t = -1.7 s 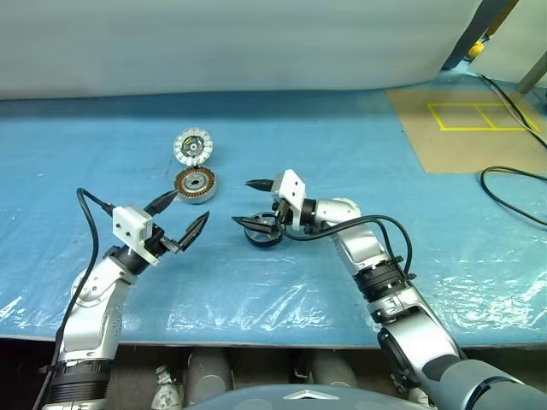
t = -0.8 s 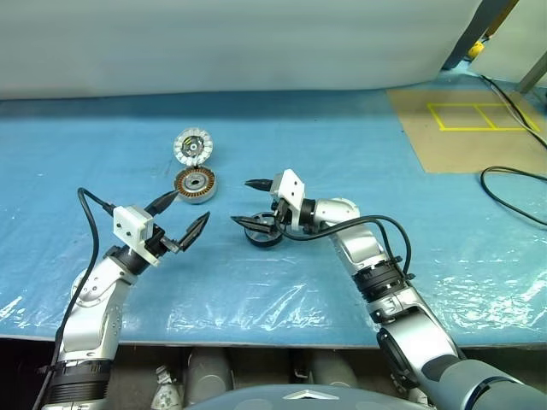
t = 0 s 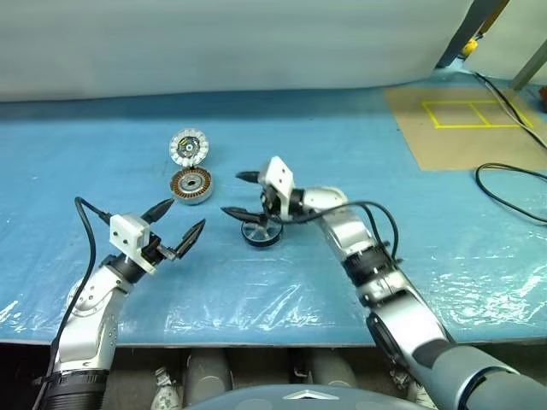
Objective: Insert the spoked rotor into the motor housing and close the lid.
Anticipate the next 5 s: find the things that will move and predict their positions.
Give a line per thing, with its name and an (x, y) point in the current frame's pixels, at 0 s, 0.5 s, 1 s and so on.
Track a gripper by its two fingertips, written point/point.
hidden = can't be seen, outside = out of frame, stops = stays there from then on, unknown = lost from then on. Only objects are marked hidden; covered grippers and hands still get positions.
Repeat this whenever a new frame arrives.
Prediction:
motor housing with copper coils: (191, 185) (191, 185) (190, 184) (190, 184) (191, 184) (197, 182) (201, 180) (204, 180) stops
round silver motor lid: (189, 147) (188, 146) (188, 146) (188, 146) (188, 146) (195, 144) (198, 143) (202, 143) stops
black spoked rotor: (262, 230) (262, 229) (261, 229) (261, 228) (262, 228) (266, 227) (268, 227) (271, 228) stops
left gripper: (174, 198)/(205, 219) (156, 213)/(191, 230) (144, 222)/(182, 236) (139, 225)/(179, 238) (140, 221)/(179, 235) (163, 189)/(193, 211) (187, 166)/(204, 195) (194, 171)/(205, 203) (204, 175)/(209, 206) (210, 177)/(214, 206) (209, 178)/(212, 203)
right gripper: (235, 175)/(220, 208) (215, 175)/(207, 205) (202, 176)/(198, 203) (202, 177)/(198, 204) (200, 176)/(197, 205) (207, 167)/(197, 196) (235, 153)/(219, 175) (250, 156)/(231, 173) (258, 160)/(238, 175) (262, 164)/(241, 178) (264, 164)/(243, 177)

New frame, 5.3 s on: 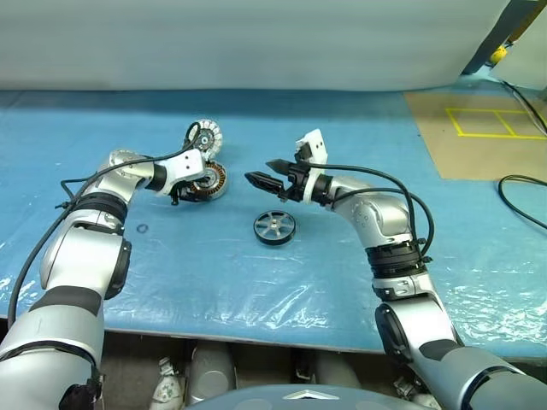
motor housing with copper coils: (207, 180) (212, 204) (209, 226) (205, 236) stops
round silver motor lid: (204, 139) (214, 163) (211, 181) (208, 189) stops
black spoked rotor: (274, 227) (272, 230) (268, 231) stops
small metal ring washer: (142, 228) (141, 230) hidden hidden hidden (129, 238) (129, 238) (129, 238) (136, 229) (147, 213) (191, 214)
left gripper: (209, 179)/(210, 196) (213, 202)/(213, 225) (212, 222)/(215, 255) (193, 233)/(205, 261) (153, 231)/(178, 242) (117, 233)/(149, 230) (114, 235)/(147, 233) (112, 237)/(146, 235) (124, 227)/(150, 227) (142, 212)/(153, 213) (188, 210)/(194, 218)
right gripper: (265, 162)/(244, 174) (264, 181)/(246, 199) (261, 190)/(244, 211) (259, 192)/(243, 217) (250, 192)/(236, 223) (241, 200)/(232, 237) (240, 200)/(230, 237) (239, 200)/(229, 237) (238, 199)/(228, 236) (238, 197)/(227, 234) (249, 208)/(242, 245)

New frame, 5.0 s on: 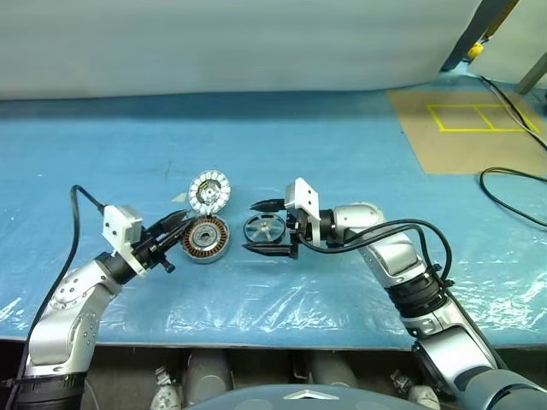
small metal ring washer: (191, 214) (201, 229) (204, 232) stops
left gripper: (188, 210)/(194, 218) (197, 225)/(205, 233) (200, 228)/(208, 236) (201, 228)/(209, 236) (202, 225)/(209, 234) (202, 227)/(209, 236) (203, 229)/(208, 237) (203, 231)/(208, 238) (198, 221)/(201, 225) (208, 222)/(210, 226) (207, 228)/(209, 232)

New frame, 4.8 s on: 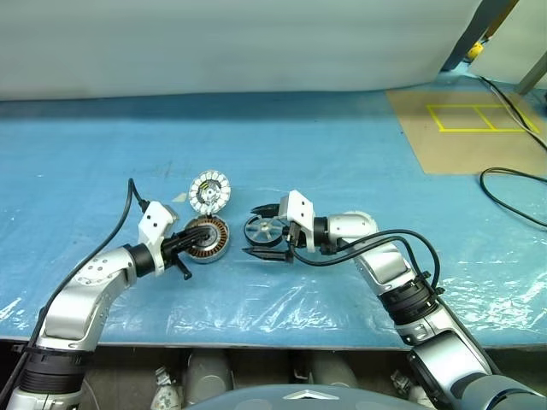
black spoked rotor: (265, 231) (263, 231) (266, 231) (265, 231) (265, 231) (265, 230) (261, 228) (254, 225) (247, 222) (233, 223) (216, 224)
left gripper: (208, 226)/(210, 231) (205, 231)/(208, 235) (214, 227)/(216, 231) (206, 228)/(209, 232) (202, 239)/(205, 243) (206, 247)/(208, 250) (206, 247)/(208, 251) (201, 248)/(203, 251) (196, 248)/(198, 252) (193, 247)/(195, 250) (187, 247)/(190, 251)
right gripper: (250, 211)/(242, 249) (250, 211)/(241, 249) (250, 211)/(242, 249) (252, 204)/(242, 240) (257, 202)/(250, 233) (264, 205)/(261, 234) (262, 209)/(260, 233) (255, 211)/(253, 229) (248, 214)/(247, 225) (234, 218)/(233, 226) (217, 219)/(217, 227)

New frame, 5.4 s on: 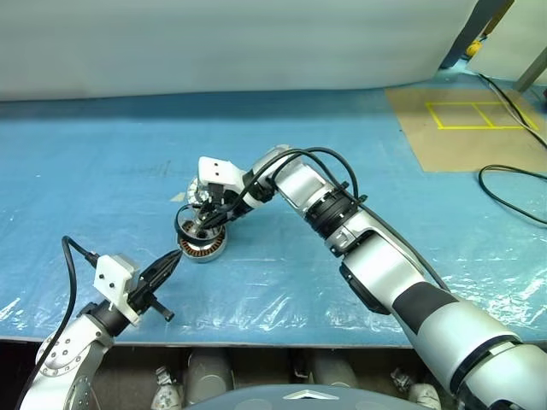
black spoked rotor: (197, 225) (199, 229) (201, 234) (200, 236) (199, 236) (201, 240) (203, 244) stops
left gripper: (180, 249)/(183, 252) (180, 249)/(182, 252) (179, 247)/(182, 251) (173, 244)/(176, 248) (172, 242)/(175, 245) (176, 238)/(178, 242) (179, 234)/(181, 239) (183, 240)/(186, 243) (178, 258)/(180, 262) (173, 266)/(176, 269) (174, 263)/(176, 267)
right gripper: (199, 219)/(199, 227) (201, 221)/(200, 233) (204, 223)/(203, 237) (191, 211)/(189, 224) (189, 215)/(188, 222) (196, 228)/(196, 233) (195, 228)/(195, 232) (216, 188)/(215, 192) (239, 185)/(238, 188) (227, 203)/(227, 207) (207, 203)/(207, 208)

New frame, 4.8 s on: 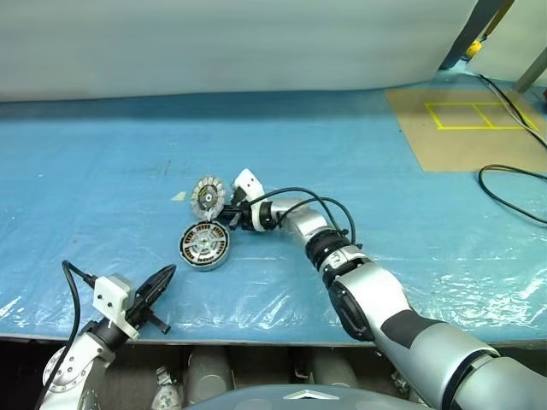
motor housing with copper coils: (204, 246) (203, 247) (203, 247) (203, 247) (203, 247) (202, 248) (202, 250) (201, 253) (202, 257) (202, 256) (212, 230)
round silver motor lid: (208, 198) (194, 202) (193, 241) (193, 241) (192, 242) (194, 244) (197, 247) (198, 250) (201, 254) (201, 253) (211, 226)
right gripper: (210, 208)/(210, 213) (203, 196)/(202, 200) (191, 225)/(190, 228) (185, 203)/(177, 232) (184, 222)/(178, 261) (184, 226)/(180, 262) (186, 229)/(184, 263) (187, 231)/(186, 266) (188, 235)/(190, 269) (188, 236)/(191, 269) (204, 208)/(198, 238)

